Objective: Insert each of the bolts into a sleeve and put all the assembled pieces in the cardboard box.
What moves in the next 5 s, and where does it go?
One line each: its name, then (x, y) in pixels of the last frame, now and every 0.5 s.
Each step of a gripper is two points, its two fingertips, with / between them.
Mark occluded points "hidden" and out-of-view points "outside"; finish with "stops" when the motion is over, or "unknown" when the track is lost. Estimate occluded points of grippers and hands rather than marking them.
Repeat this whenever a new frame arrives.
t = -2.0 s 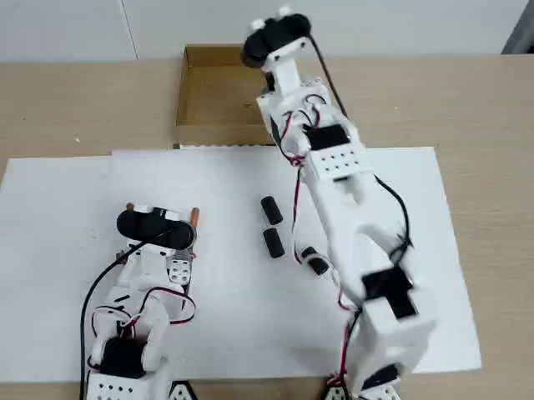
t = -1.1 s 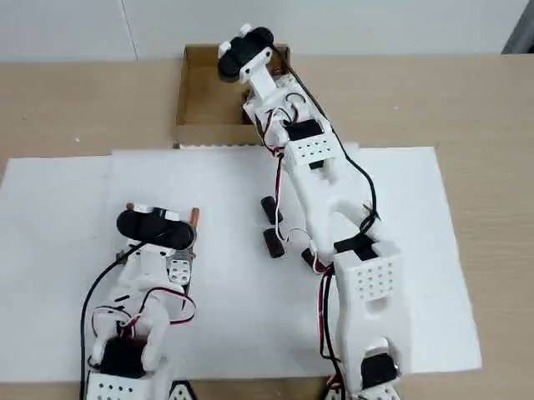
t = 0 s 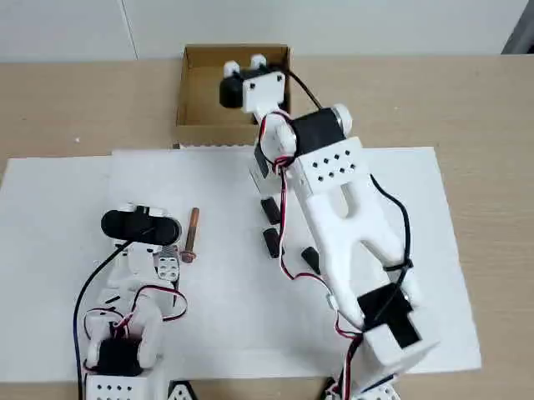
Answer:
black sleeve: (274, 242) (274, 242) (274, 242) hidden hidden (304, 217) (348, 233) (353, 252) (355, 251) (356, 238) (352, 235)
left gripper: (160, 220)/(167, 221) (160, 220)/(167, 221) (160, 220)/(167, 221) (160, 220)/(167, 221) (157, 220)/(163, 221) (139, 218)/(146, 219) (117, 214)/(125, 214) (110, 223)/(120, 222) (112, 252)/(123, 256) (108, 262)/(124, 267) (108, 256)/(123, 264)
right gripper: (281, 158)/(262, 167) (281, 215)/(260, 224) (281, 237)/(261, 245) (281, 240)/(266, 246) (282, 223)/(267, 230) (314, 217)/(297, 223) (357, 235)/(340, 238) (361, 254)/(344, 257) (364, 252)/(346, 255) (365, 238)/(345, 241) (361, 233)/(342, 235)

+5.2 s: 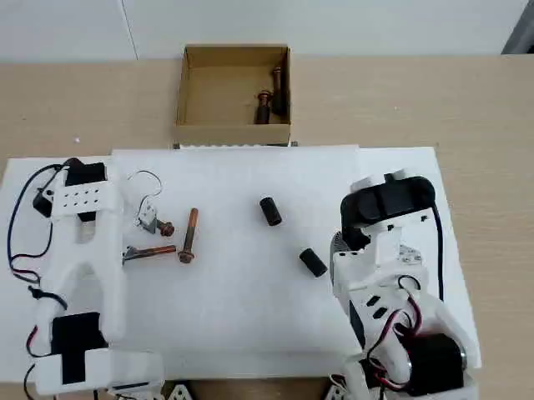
copper bolt: (145, 253) (145, 253) (145, 253) (145, 253) (145, 253) (144, 255) (143, 258) (139, 258) (141, 192) (135, 179) (139, 193)
left gripper: (108, 254)/(123, 262) (110, 256)/(124, 263) (106, 255)/(118, 265) (111, 259)/(130, 256) (116, 263)/(142, 247) (120, 266)/(146, 245) (121, 268)/(138, 253) (118, 267)/(133, 254) (125, 190)/(138, 178) (117, 148)/(132, 145) (125, 187)/(143, 183)

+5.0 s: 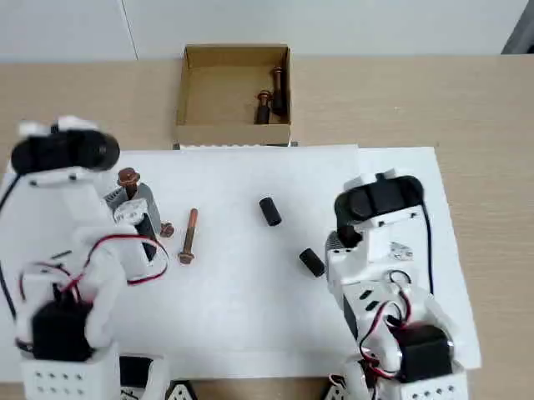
black sleeve: (347, 231) (299, 237) (265, 232) (250, 227) (239, 227) (237, 227) (232, 232) stops
copper bolt: (139, 193) (171, 199) (191, 199) (191, 197) (194, 198) (198, 201) (195, 200) (192, 198) (192, 198) (197, 199) (196, 202)
left gripper: (125, 187)/(143, 183) (157, 191)/(174, 185) (175, 192)/(191, 183) (175, 191)/(189, 180) (178, 191)/(192, 181) (183, 190)/(197, 181) (181, 187)/(195, 179) (178, 184)/(192, 177) (177, 184)/(190, 176) (182, 185)/(194, 177) (181, 188)/(194, 181)
right gripper: (355, 228)/(336, 232) (307, 231)/(291, 239) (274, 225)/(259, 237) (257, 218)/(244, 234) (245, 217)/(234, 235) (242, 215)/(232, 234) (237, 220)/(228, 240) stops

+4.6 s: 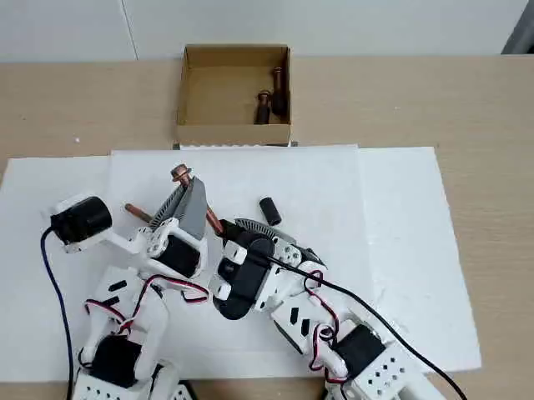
black sleeve: (231, 232) (230, 234) (245, 220) (294, 196) hidden hidden hidden hidden hidden hidden hidden
copper bolt: (198, 199) (195, 202) (199, 228) (198, 239) (196, 232) (202, 235) (213, 247) (224, 260) (219, 270) (218, 273) (217, 274)
left gripper: (183, 185)/(195, 177) (181, 188)/(194, 182) (187, 212)/(200, 207) (188, 222)/(202, 220) (189, 217)/(203, 216) (198, 222)/(212, 223) (212, 236)/(224, 240) (225, 251)/(236, 258) (224, 259)/(234, 268) (220, 260)/(234, 269) (219, 264)/(232, 275)
right gripper: (235, 219)/(226, 239) (235, 222)/(225, 242) (253, 211)/(240, 229) (304, 192)/(289, 205) (345, 192)/(328, 198) (354, 198)/(337, 203) (356, 200)/(338, 204) stops

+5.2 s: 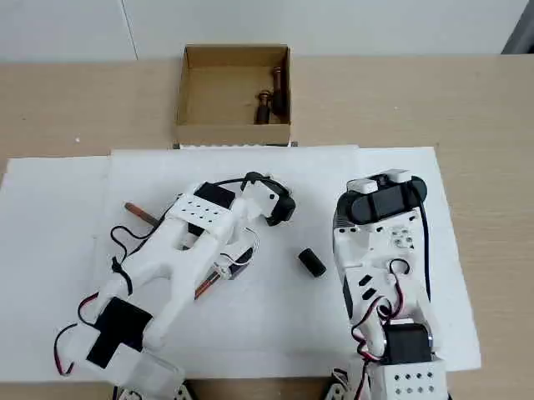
black sleeve: hidden hidden (335, 200) (310, 223) (279, 246) (259, 252) (254, 251) (253, 248) (253, 246) (251, 245) (254, 234)
copper bolt: (217, 274) (222, 235) (221, 204) (215, 200) (213, 216) (210, 217) (215, 218) (223, 220) (236, 234) (249, 242) (259, 248)
left gripper: (219, 266)/(230, 277) (220, 231)/(232, 239) (219, 196)/(232, 203) (211, 184)/(228, 188) (199, 205)/(219, 201) (191, 208)/(212, 202) (195, 209)/(216, 202) (201, 210)/(223, 204) (217, 226)/(240, 221) (226, 230)/(257, 234) (213, 220)/(242, 225)
right gripper: (360, 201)/(342, 205) (354, 197)/(336, 200) (343, 203)/(325, 208) (319, 224)/(300, 232) (289, 244)/(270, 255) (269, 246)/(251, 259) (263, 242)/(247, 257) (261, 238)/(245, 255) (259, 235)/(243, 253) (259, 235)/(243, 253) (261, 223)/(245, 242)

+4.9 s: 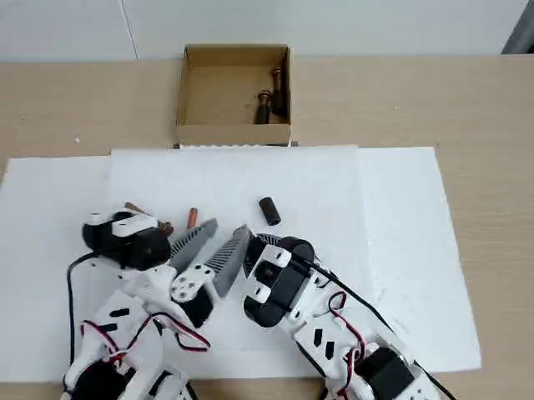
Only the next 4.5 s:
black sleeve: (253, 246) (258, 188) (263, 131) (268, 73) hidden hidden hidden hidden (255, 91) (255, 90)
copper bolt: (259, 248) hidden hidden hidden hidden hidden hidden hidden (253, 97) (253, 97)
left gripper: (215, 220)/(246, 225) (204, 222)/(227, 226) (192, 224)/(207, 227) (180, 227)/(188, 228) (187, 231)/(194, 233) (191, 234)/(198, 236) (187, 233)/(193, 235) (182, 231)/(189, 233) (174, 227)/(181, 229) (170, 225)/(177, 227)
right gripper: (259, 234)/(244, 253) (265, 180)/(249, 195) (271, 126)/(255, 137) (276, 72)/(261, 79) (259, 76)/(245, 85) (247, 81)/(233, 91) (257, 88)/(240, 98) (267, 94)/(247, 104) (275, 129)/(253, 138) (278, 183)/(254, 191)

